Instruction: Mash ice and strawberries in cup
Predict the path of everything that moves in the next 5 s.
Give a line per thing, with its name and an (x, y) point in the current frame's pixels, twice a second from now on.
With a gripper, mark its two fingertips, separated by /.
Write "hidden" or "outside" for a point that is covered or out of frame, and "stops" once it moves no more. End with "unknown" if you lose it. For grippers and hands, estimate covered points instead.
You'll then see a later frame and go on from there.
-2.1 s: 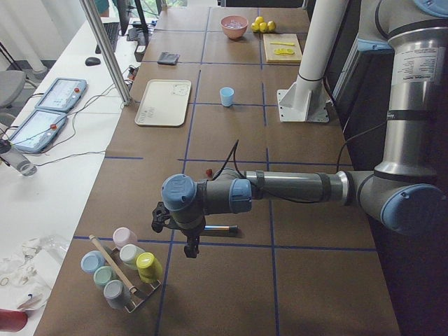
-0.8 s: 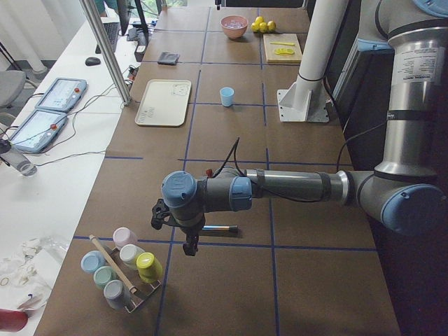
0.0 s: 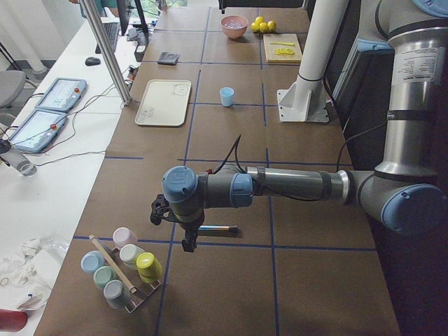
clear ice cube: hidden hidden hidden hidden hidden (232, 27) (232, 27) (232, 26) (226, 22) (219, 18) (215, 21)
robot's right gripper: (222, 14)/(220, 9) (226, 18)/(224, 14) (227, 21)/(226, 19) (230, 24)/(228, 21) (231, 25)/(230, 23) (232, 26)/(230, 23) (232, 26)/(231, 24) (232, 27)/(231, 24) (231, 26)/(230, 25) (226, 19)/(226, 18) (211, 17)/(210, 16)

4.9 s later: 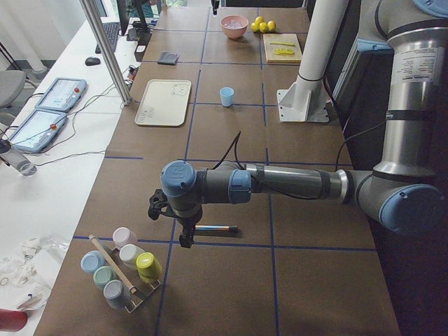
clear ice cube: (214, 15) (218, 39) (221, 63) (223, 78) (223, 82) (224, 86) (224, 89) hidden hidden hidden hidden
robot's left gripper: (191, 242)/(197, 217) (192, 243)/(198, 217) (190, 242)/(197, 217) (190, 243)/(197, 217) (190, 243)/(197, 217) (190, 242)/(197, 217) (190, 242)/(197, 216) (189, 240)/(196, 214) (187, 231)/(194, 206) (189, 225)/(196, 201) (189, 219)/(195, 196)
robot's right gripper: (215, 15)/(214, 14) (207, 33)/(207, 32) (217, 65)/(217, 63) (225, 83)/(225, 80) (225, 87)/(225, 85) (224, 89)/(223, 86) (222, 90)/(221, 83) (220, 88)/(219, 79) (213, 63)/(212, 54) (209, 25)/(206, 17) (218, 10)/(213, 3)

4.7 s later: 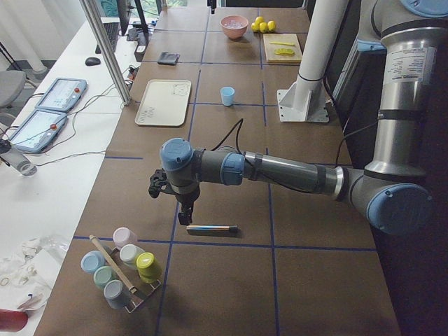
robot's right gripper: (212, 14)/(208, 7) (223, 12)/(218, 6) (227, 16)/(222, 10) (231, 17)/(227, 13) (233, 20)/(229, 17) (233, 21)/(230, 18) stops

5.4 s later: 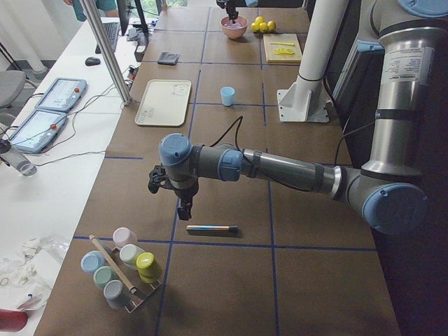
clear ice cube: (234, 24) (233, 24) (231, 19) (224, 13) (217, 27) (209, 41) (216, 72) (220, 82) (224, 88) hidden hidden
robot's right gripper: (233, 23)/(230, 20) (233, 23)/(231, 21) (231, 19)/(229, 17) (223, 8)/(221, 6) (209, 14)/(207, 12) (209, 42)/(208, 40) (215, 74)/(215, 71) (222, 88)/(222, 85) stops

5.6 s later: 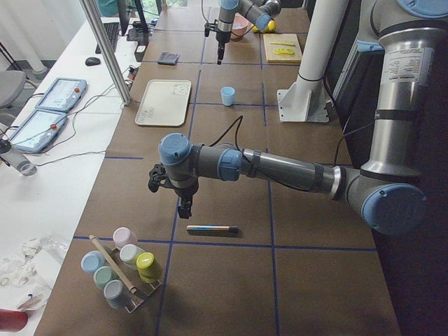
robot's right gripper: (218, 64)/(218, 55) (216, 38)/(215, 29) (224, 24)/(222, 18) (231, 20)/(229, 13) (234, 21)/(232, 15) (236, 23)/(233, 18) (237, 25)/(234, 20) (238, 26)/(235, 22) stops

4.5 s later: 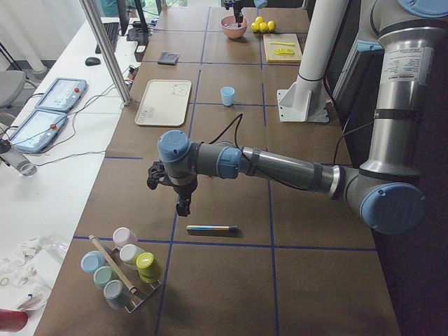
clear ice cube: (239, 27) (239, 27) (233, 23) (224, 18) (221, 36) (221, 67) (223, 81) (225, 88) (227, 92) hidden hidden
robot's left gripper: (187, 213)/(193, 190) (187, 213)/(193, 190) (187, 213)/(193, 190) (188, 214)/(194, 191) (188, 215)/(194, 192) (188, 216)/(194, 193) (188, 216)/(194, 193) (188, 216)/(194, 193) (188, 215)/(194, 192) (191, 190)/(195, 170) (204, 174)/(206, 157)
robot's right gripper: (239, 27)/(236, 23) (238, 26)/(237, 24) (237, 25)/(236, 23) (226, 17)/(225, 15) (212, 29)/(211, 27) (217, 67)/(217, 64) (223, 89)/(223, 86) (225, 91)/(225, 88) (225, 91)/(225, 84) (214, 75)/(215, 66) (204, 46)/(203, 38)

